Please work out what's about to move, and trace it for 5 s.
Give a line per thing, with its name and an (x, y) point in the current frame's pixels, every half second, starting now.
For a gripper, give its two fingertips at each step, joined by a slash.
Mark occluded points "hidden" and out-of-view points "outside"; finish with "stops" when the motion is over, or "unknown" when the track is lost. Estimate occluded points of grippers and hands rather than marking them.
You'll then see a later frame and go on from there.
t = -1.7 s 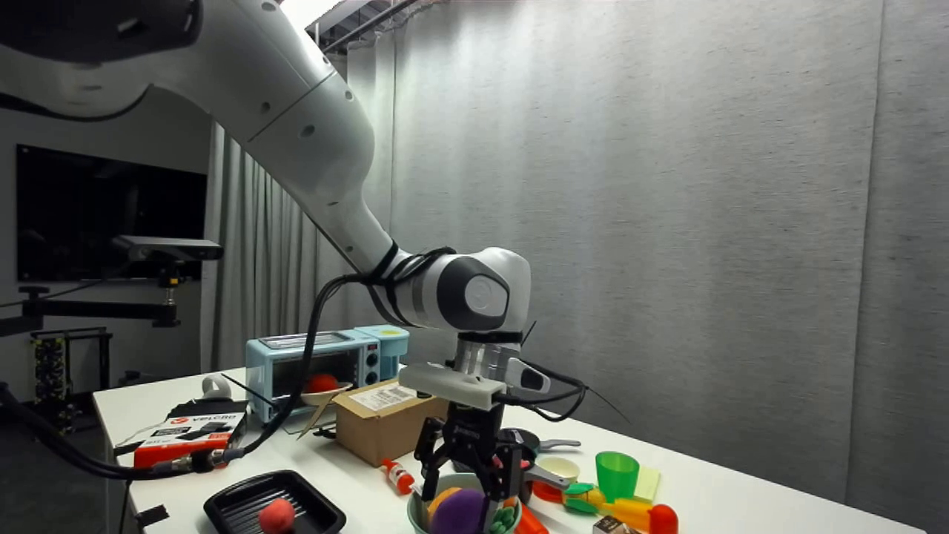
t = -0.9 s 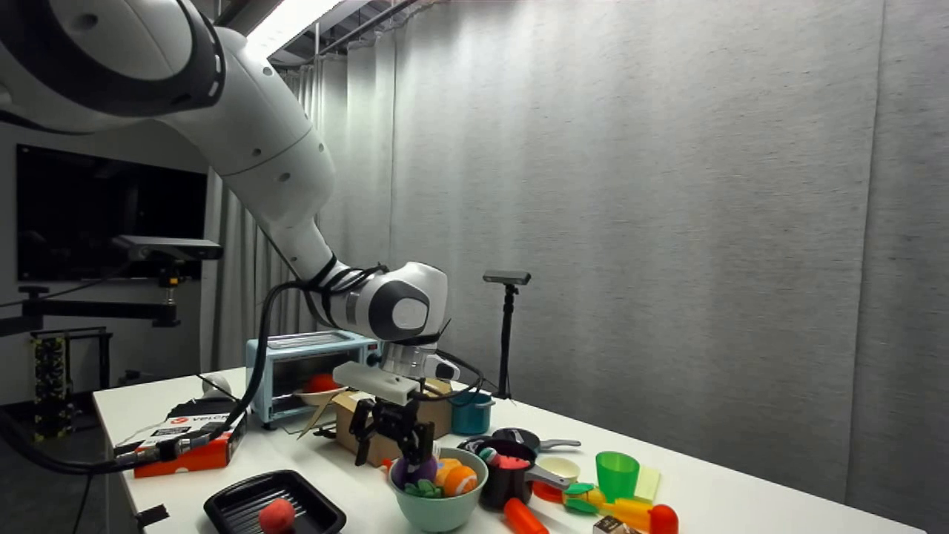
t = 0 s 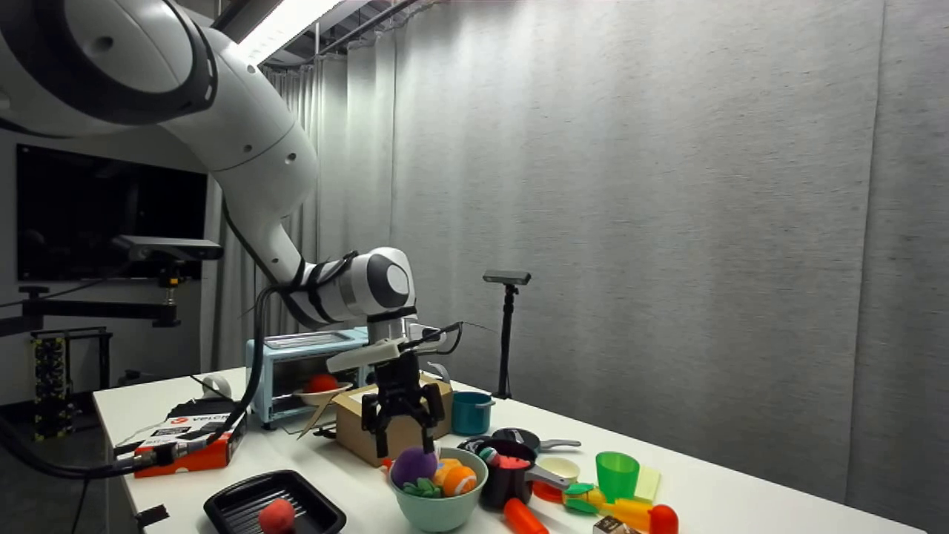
purple plush eggplant: (414, 470) (414, 472) (429, 465) (449, 439) (473, 427) (507, 447) (528, 460) (534, 471) (578, 505) hidden hidden
orange toy with white stripes: (460, 481) (462, 478) (476, 472) stops
gripper: (429, 452)/(386, 456) (438, 462)/(398, 467) (440, 470)/(422, 470) (462, 433)/(452, 433) (470, 425)/(460, 422) (528, 456)/(519, 452) (534, 462)/(526, 457) (534, 469)/(526, 464) (580, 511)/(572, 504) outside outside

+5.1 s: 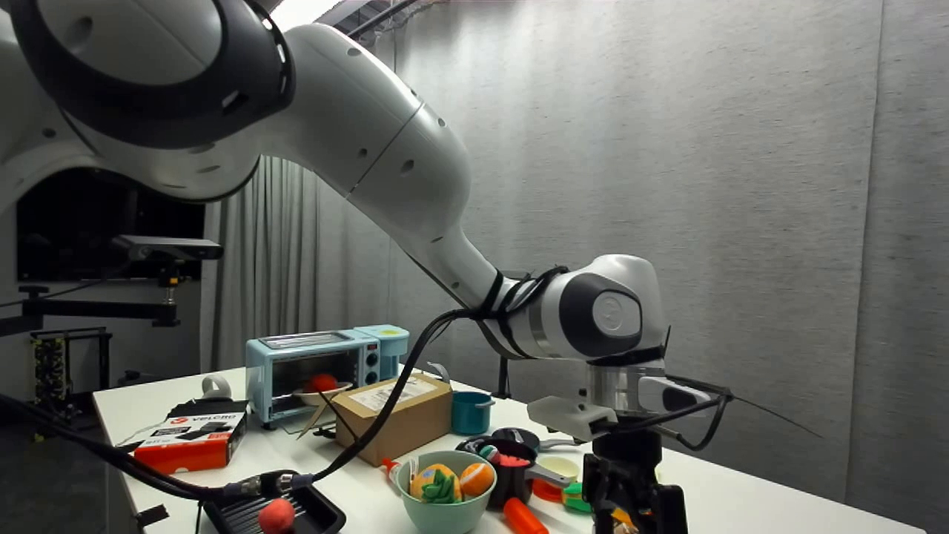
gripper: outside outside/(564, 505) (560, 485)/(500, 454) (555, 486)/(496, 454) (555, 486)/(496, 454) (533, 483)/(480, 447) (485, 475)/(443, 445) (479, 477)/(437, 450) (493, 472)/(453, 446) (496, 488)/(458, 464) (490, 484)/(474, 474)

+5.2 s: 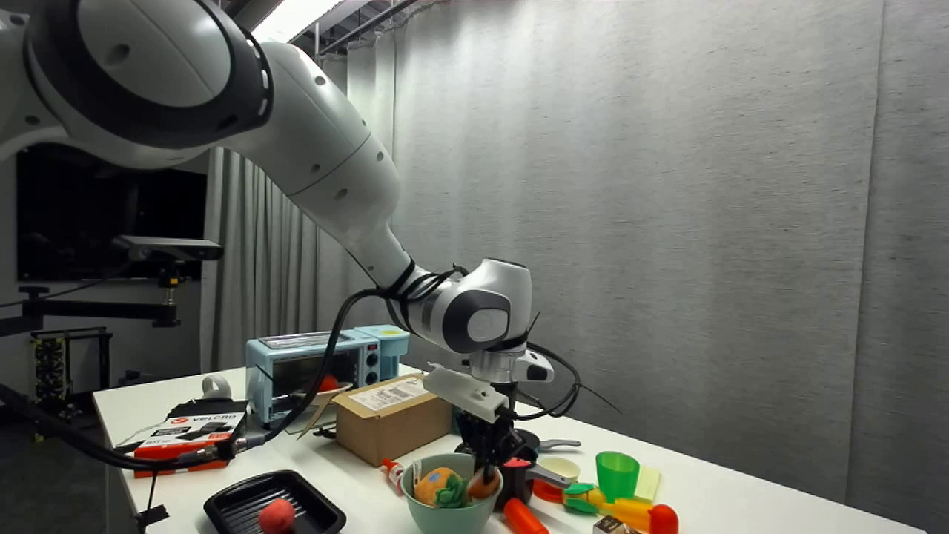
orange toy with white stripes: (483, 482) (527, 451) (594, 483) hidden hidden hidden hidden hidden hidden hidden hidden
plush pineapple: (440, 490) (464, 496) stops
gripper: (488, 482)/(480, 477) (529, 453)/(524, 451) (610, 449)/(605, 446) outside outside outside outside outside outside/(597, 504) (527, 452)/(511, 425) (481, 467)/(456, 438)

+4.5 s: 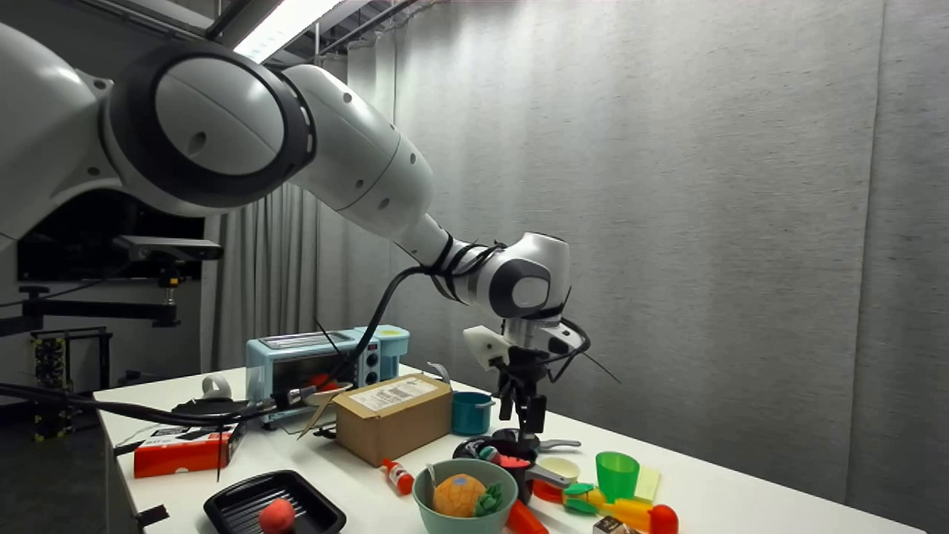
plush pineapple: (466, 497) (466, 497) (466, 497) (466, 497) (474, 499) (495, 482) (520, 451) (571, 420) (649, 498) hidden hidden
gripper: (524, 451)/(507, 423) (478, 469)/(453, 440) (475, 492)/(440, 465) (474, 504)/(437, 477) (492, 505)/(452, 483) (498, 509)/(474, 497) (509, 460)/(502, 457) (559, 401)/(552, 399) (644, 473)/(637, 469) outside outside

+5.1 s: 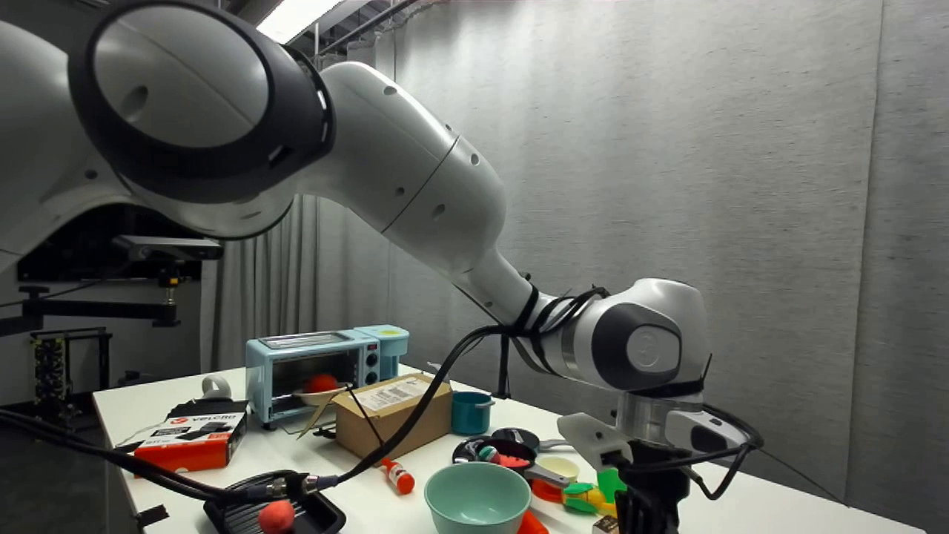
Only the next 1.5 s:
gripper: outside outside outside/(596, 520) (569, 445)/(534, 420)

